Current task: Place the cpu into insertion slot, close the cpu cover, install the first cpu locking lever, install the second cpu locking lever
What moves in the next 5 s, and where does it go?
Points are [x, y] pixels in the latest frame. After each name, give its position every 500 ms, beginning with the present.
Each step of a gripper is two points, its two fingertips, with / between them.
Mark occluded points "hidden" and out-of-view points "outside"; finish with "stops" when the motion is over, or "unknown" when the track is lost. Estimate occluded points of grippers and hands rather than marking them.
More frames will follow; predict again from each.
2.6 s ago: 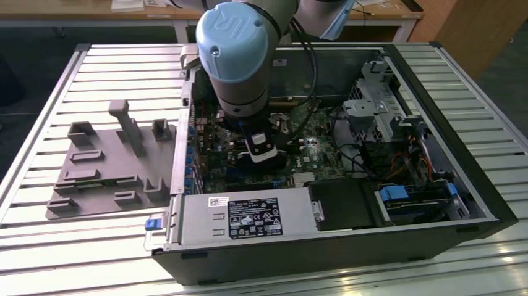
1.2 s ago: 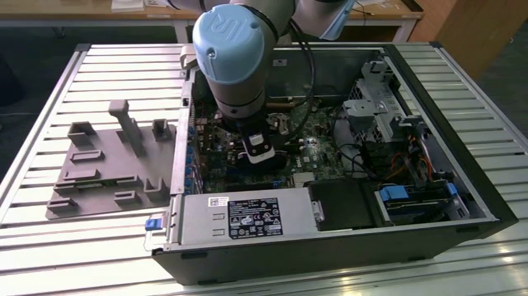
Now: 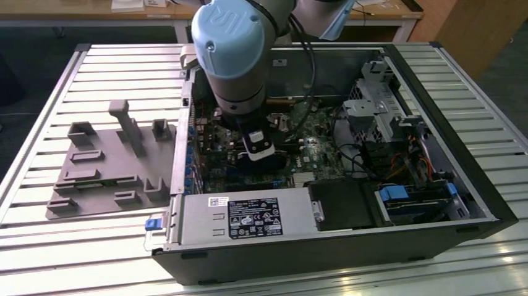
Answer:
gripper: [250, 137]/[250, 137] [250, 134]/[250, 134] [252, 133]/[252, 133] [257, 134]/[256, 134] [262, 134]/[262, 134] [266, 135]/[266, 135] [269, 136]/[269, 136] [270, 134]/[270, 134] [270, 133]/[270, 133] stops

